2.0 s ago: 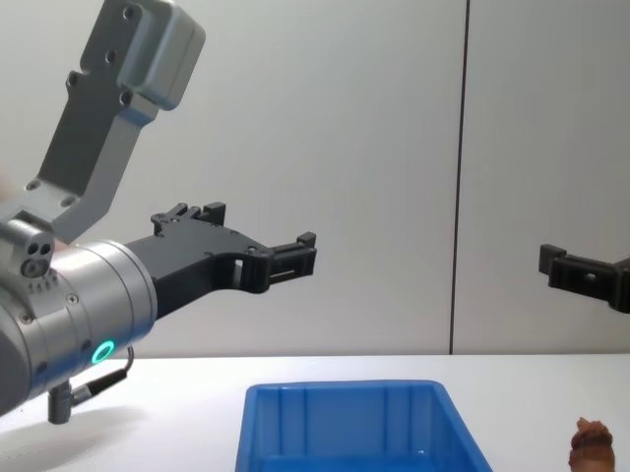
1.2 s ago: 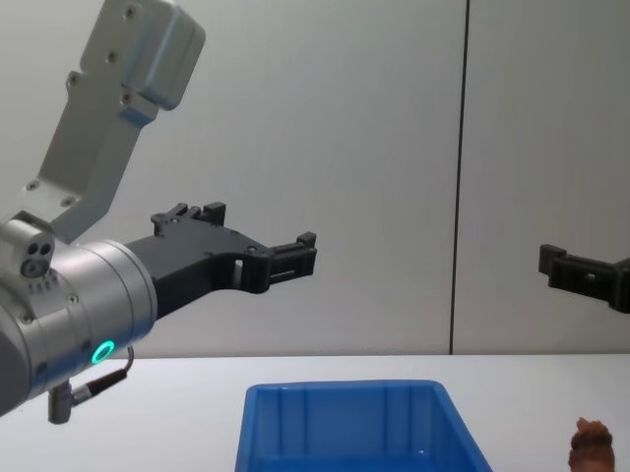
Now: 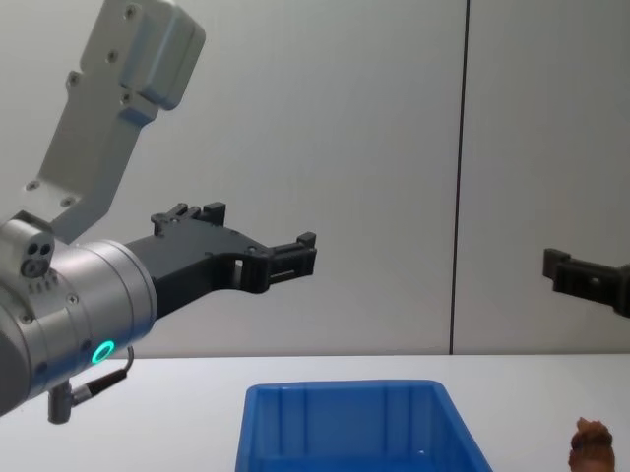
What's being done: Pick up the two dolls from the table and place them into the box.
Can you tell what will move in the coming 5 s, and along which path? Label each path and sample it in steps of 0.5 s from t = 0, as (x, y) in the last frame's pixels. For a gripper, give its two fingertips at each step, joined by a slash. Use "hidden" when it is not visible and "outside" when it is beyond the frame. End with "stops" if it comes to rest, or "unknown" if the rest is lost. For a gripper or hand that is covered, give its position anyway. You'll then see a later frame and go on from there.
pink toy pig: hidden hidden hidden hidden hidden hidden hidden hidden (626, 324) (572, 267) (489, 253)
right gripper: (547, 263)/(628, 236) (613, 311)/(628, 285) outside outside (628, 465)/(628, 442) (628, 468)/(628, 446) outside outside (605, 343)/(628, 336) (535, 276)/(572, 271) (452, 261)/(485, 257)

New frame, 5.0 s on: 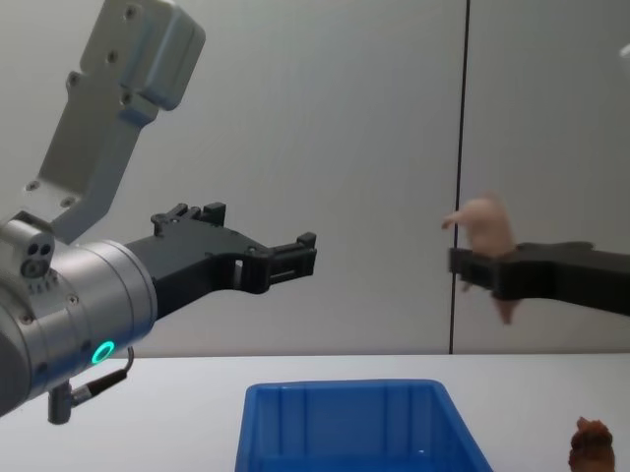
pink toy pig: (489, 253) (395, 310) (298, 466) stops
right gripper: (452, 261)/(485, 257) (363, 287)/(399, 281) (300, 315)/(360, 305) (348, 307)/(414, 294) (444, 294)/(513, 280) (531, 299)/(608, 286) (579, 322)/(628, 310) (595, 388)/(628, 377) (580, 420)/(628, 409) (561, 439)/(625, 436) (551, 447)/(619, 449)

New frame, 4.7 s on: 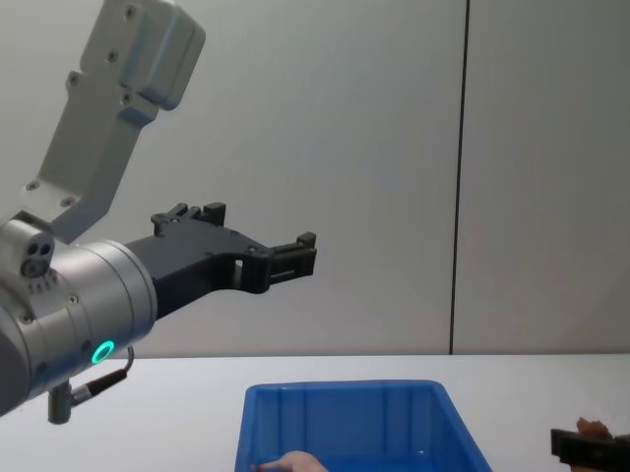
brown toy lion: (593, 458) (593, 458) (592, 458) (590, 458) (589, 458) (587, 458) (583, 459) (566, 429) (541, 380) (478, 332) (407, 285)
right gripper: (553, 442)/(621, 445) (549, 449)/(617, 452) (539, 456)/(608, 456) (524, 461)/(593, 457) (528, 458)/(593, 454) (537, 455)/(585, 453) (543, 454)/(579, 452) (529, 416)/(558, 413) (501, 353)/(530, 350) (438, 300)/(465, 299) (367, 250)/(392, 251)

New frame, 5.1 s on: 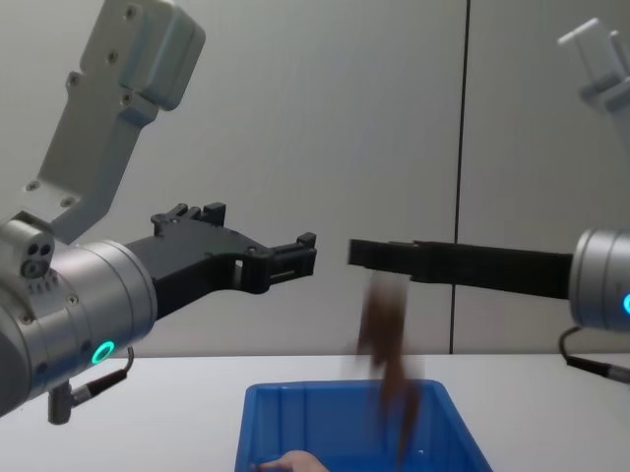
pink toy pig: (298, 466) (332, 466) (345, 466) stops
left gripper: (218, 214)/(308, 246) (217, 214)/(307, 245) (217, 214)/(308, 245) (218, 214)/(308, 246) (214, 216)/(305, 248) (195, 230)/(286, 261) (121, 298)/(216, 331) (62, 416)/(164, 454) (62, 450)/(163, 467) (67, 469)/(168, 470) outside
right gripper: (350, 252)/(391, 254) (327, 254)/(394, 253) (368, 254)/(438, 252) (463, 247)/(532, 240) (535, 235)/(598, 224) (580, 223)/(628, 210) (592, 220)/(628, 206) (596, 218)/(628, 205) stops

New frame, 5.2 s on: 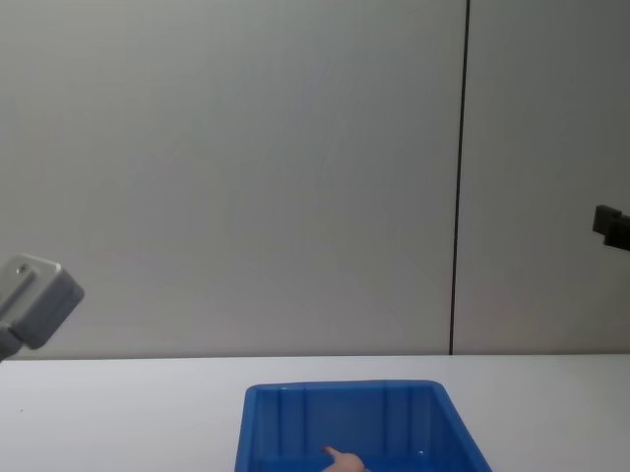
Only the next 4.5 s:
blue rounded toy: hidden hidden hidden hidden (163, 374) (208, 349) (288, 365) (372, 442) hidden hidden
left gripper: outside outside outside outside (156, 372)/(190, 385) (205, 348)/(234, 362) (283, 345)/(310, 364) (354, 376)/(392, 402) (369, 383)/(432, 427) (336, 341)/(401, 380)

